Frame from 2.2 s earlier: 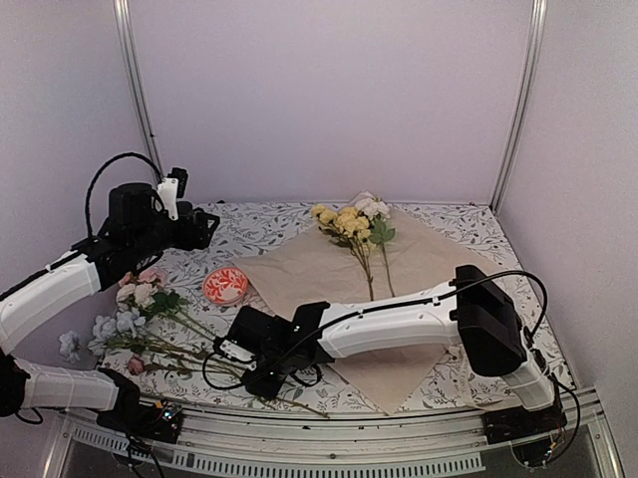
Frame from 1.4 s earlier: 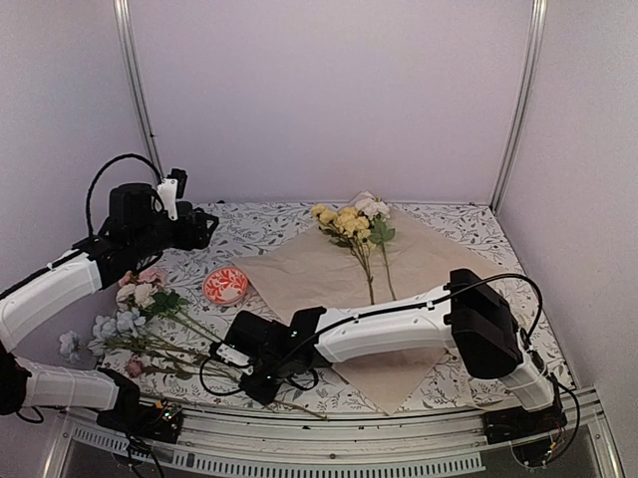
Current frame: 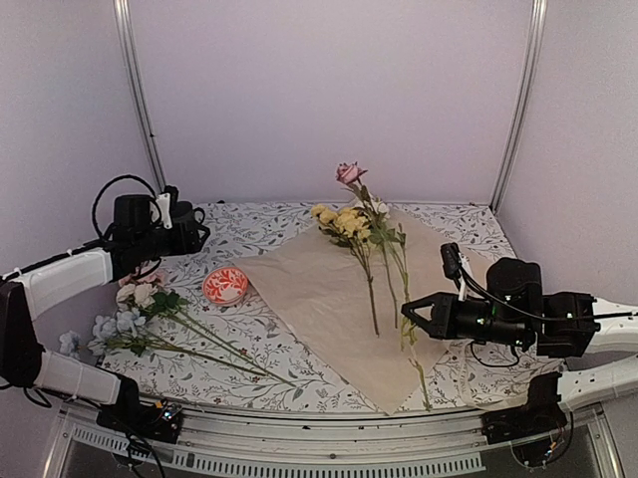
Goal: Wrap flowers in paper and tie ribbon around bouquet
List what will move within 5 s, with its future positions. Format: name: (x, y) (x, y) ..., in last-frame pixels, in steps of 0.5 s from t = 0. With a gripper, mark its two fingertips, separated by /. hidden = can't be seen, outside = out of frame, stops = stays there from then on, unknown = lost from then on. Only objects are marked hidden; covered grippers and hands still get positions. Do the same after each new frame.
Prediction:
dusty pink rose: (393, 263) (393, 251) (389, 245) (377, 240) (367, 243) (357, 247) (344, 243) (335, 251) (336, 270) stops
robot's left gripper: (185, 235)/(210, 232) (193, 237)/(219, 237) (195, 238)/(222, 239) (198, 239)/(226, 243) (197, 241)/(228, 246) (192, 233)/(221, 233) (183, 228)/(209, 223) (181, 231)/(207, 227) (173, 234)/(196, 230) (204, 330)/(223, 330) (198, 357)/(223, 356)
robot's right gripper: (404, 308)/(405, 308) (404, 287)/(405, 287) (398, 280)/(400, 280) (387, 252)/(388, 252) (378, 245)/(380, 245) (372, 275)/(374, 275) (361, 264)/(362, 264) (347, 279)/(362, 279) (301, 294)/(321, 288) (309, 338)/(331, 329) (314, 331)/(338, 321)

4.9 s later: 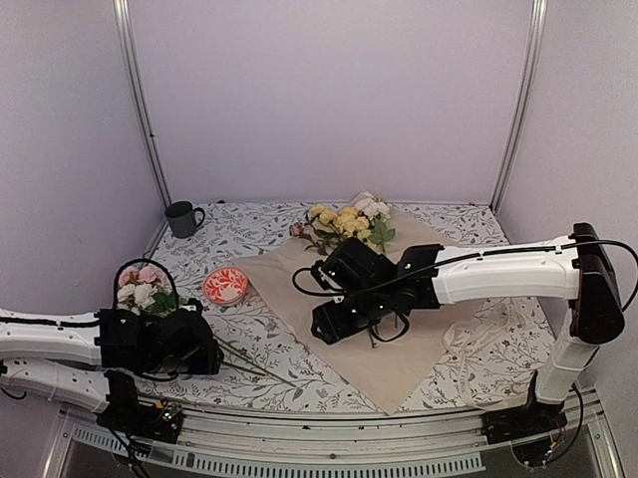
blue flower stem: (145, 343) (145, 343) (142, 328) (137, 303) (138, 272) (192, 187) (241, 146) (268, 169) (294, 191) (321, 214) (347, 236)
white flower with leaves: (184, 322) (184, 322) (188, 319) (194, 315) (199, 312) stops
pink peony stem: (177, 308) (177, 308) (181, 303) (186, 295) (191, 288) stops
robot's left gripper: (199, 357)/(223, 357) (177, 353)/(216, 344) (180, 358)/(203, 348) (175, 351)/(180, 349) (156, 302)/(158, 300) (204, 228)/(205, 227) (250, 206)/(251, 206) (263, 220)/(264, 220) (238, 243)/(281, 247) (205, 279)/(243, 272) (195, 305)/(213, 296)
robot's right gripper: (314, 331)/(338, 322) (317, 310)/(341, 303) (326, 314)/(350, 307) (326, 307)/(349, 300) (303, 270)/(326, 264) (290, 245)/(309, 239) (262, 190)/(269, 186) (254, 198)/(254, 198) (323, 212)/(324, 212) (368, 251)/(370, 251) (370, 257)/(385, 256)

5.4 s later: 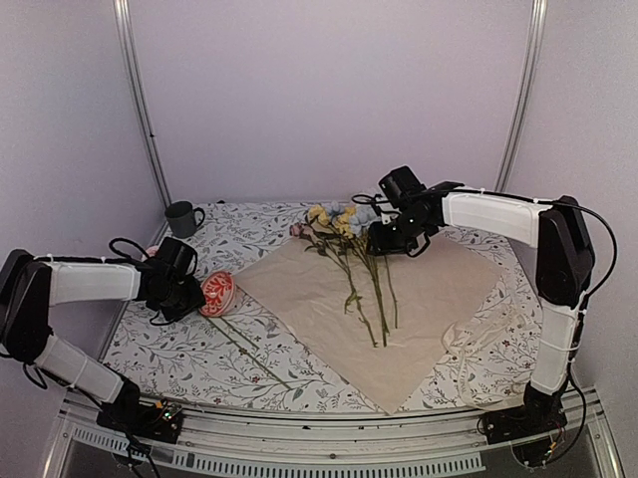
white flower with leaves: (199, 312) (199, 312) (198, 313) (195, 315) (182, 325) (181, 326) (181, 326) (172, 326) (144, 285) (189, 218) (226, 198)
robot's left gripper: (188, 310)/(201, 301) (190, 295)/(205, 286) (173, 298)/(190, 287) (181, 315)/(193, 308) (174, 317)/(179, 313) (142, 291)/(151, 282) (163, 324)/(185, 311) (170, 319)/(172, 317) (126, 268)/(128, 266) (180, 191)/(182, 190) (228, 181)/(229, 180)
robot's right gripper: (369, 251)/(384, 250) (368, 256)/(383, 255) (370, 265)/(384, 263) (371, 270)/(386, 268) (371, 267)/(387, 265) (370, 265)/(387, 263) (369, 265)/(387, 263) (370, 265)/(387, 263) (367, 262)/(386, 260) (268, 259)/(281, 241) (241, 263)/(254, 251)

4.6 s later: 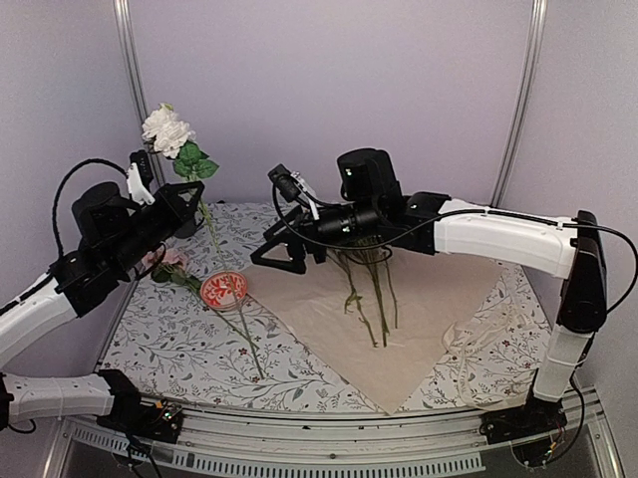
white flower with leaves: (202, 204) (232, 196) (292, 220) (341, 240) (341, 246) stops
pink peony stem: (191, 288) (191, 288) (191, 288) (191, 288) (191, 288) (191, 288) (191, 288) (185, 283) (151, 239) (206, 188) (266, 181)
robot's left gripper: (200, 187)/(201, 186) (232, 181)/(233, 180) (209, 216)/(243, 195) (162, 276)/(195, 260) (161, 297)/(189, 282) (172, 295)/(186, 286) (158, 274)/(182, 258) (174, 287)/(183, 282) (144, 234)/(146, 233) (217, 177)/(219, 177) (271, 173)/(273, 172)
robot's right gripper: (255, 257)/(268, 236) (241, 264)/(251, 254) (282, 248)/(283, 248) (348, 261)/(350, 261) (347, 270)/(363, 267) (337, 262)/(355, 258) (339, 266)/(357, 262) (340, 269)/(358, 264) (340, 266)/(359, 261) (283, 235)/(297, 225) (261, 244)/(270, 234)

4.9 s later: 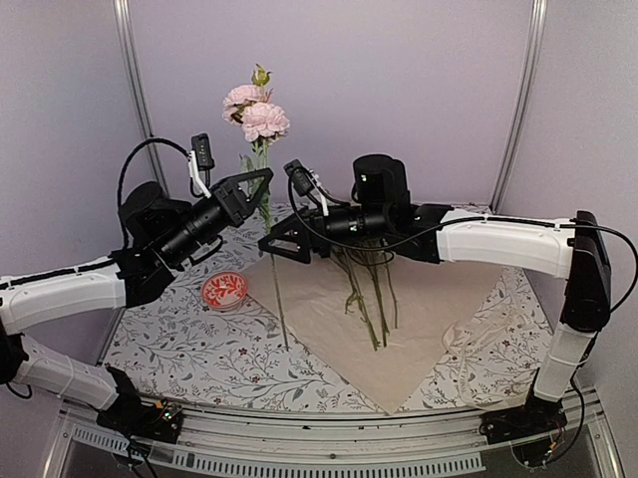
dusty pink rose: (336, 270) (336, 270) (336, 270) (336, 270) (338, 270) (337, 270) (330, 272) (324, 273) stops
blue flower stem: (371, 251) (371, 251) (371, 251) (371, 251) (371, 251) (370, 251) (362, 253) (356, 254) stops
white flower with leaves: (341, 251) (341, 251) (341, 251) (338, 253) (323, 261) (322, 261) (316, 263) (310, 264) stops
pink peony stem: (262, 179) (291, 197) (316, 227) (332, 254) (310, 270) (309, 270) (303, 271) (296, 272) stops
yellow flower stem: (356, 251) (356, 251) (356, 251) (356, 251) (356, 251) (355, 251) (349, 252) (343, 253) stops
pale blush flower stem: (382, 244) (382, 244) (382, 244) (382, 244) (382, 244) (381, 245) (377, 248) (372, 251) stops
beige wrapping paper: (373, 291) (373, 291) (373, 291) (373, 291) (373, 291) (372, 291) (366, 295) (360, 298) (356, 301) stops
red patterned bowl: (223, 290) (223, 290) (223, 290) (223, 290) (223, 290) (221, 290) (205, 290) (191, 291) stops
robot's left gripper: (270, 174)/(272, 173) (270, 185)/(290, 178) (252, 265)/(290, 268) (257, 274)/(292, 282) (265, 287)/(294, 299) (264, 287)/(292, 299) (245, 287)/(273, 293) (228, 290)/(256, 292) (227, 291)/(255, 298) (258, 280)/(286, 296) (282, 327)/(305, 352)
robot's right gripper: (261, 245)/(270, 234) (288, 245)/(289, 245) (334, 265)/(336, 264) (333, 268)/(351, 264) (349, 236)/(367, 236) (414, 283)/(432, 284) (395, 293)/(412, 294) (383, 301)/(400, 302) (411, 324)/(425, 327) (458, 309)/(473, 317) (389, 311)/(406, 310)

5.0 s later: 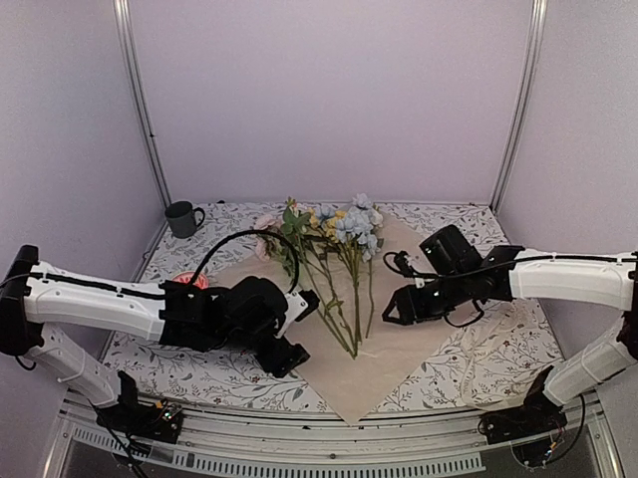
beige wrapping paper: (356, 301) (356, 301) (355, 297) (355, 293) (354, 289) (352, 294) (352, 296) (351, 296) (349, 294) (345, 292) (343, 290)
robot's left gripper: (283, 330)/(307, 356) (254, 329)/(291, 350) (249, 334)/(287, 351) (258, 333)/(291, 355) (284, 347)/(297, 394) (309, 340)/(313, 378) (309, 339)/(311, 364) (310, 354)/(310, 355) (304, 348)/(304, 348) (292, 336)/(292, 336) (286, 330)/(286, 330)
robot's right gripper: (383, 318)/(401, 316) (323, 415)/(345, 393) (343, 414)/(361, 395) (356, 400)/(356, 400) (348, 389)/(348, 389) (340, 383)/(340, 383) (338, 378)/(338, 377) (336, 377)/(336, 377) (339, 360)/(349, 334) (345, 364)/(356, 344) (348, 358)/(349, 356)

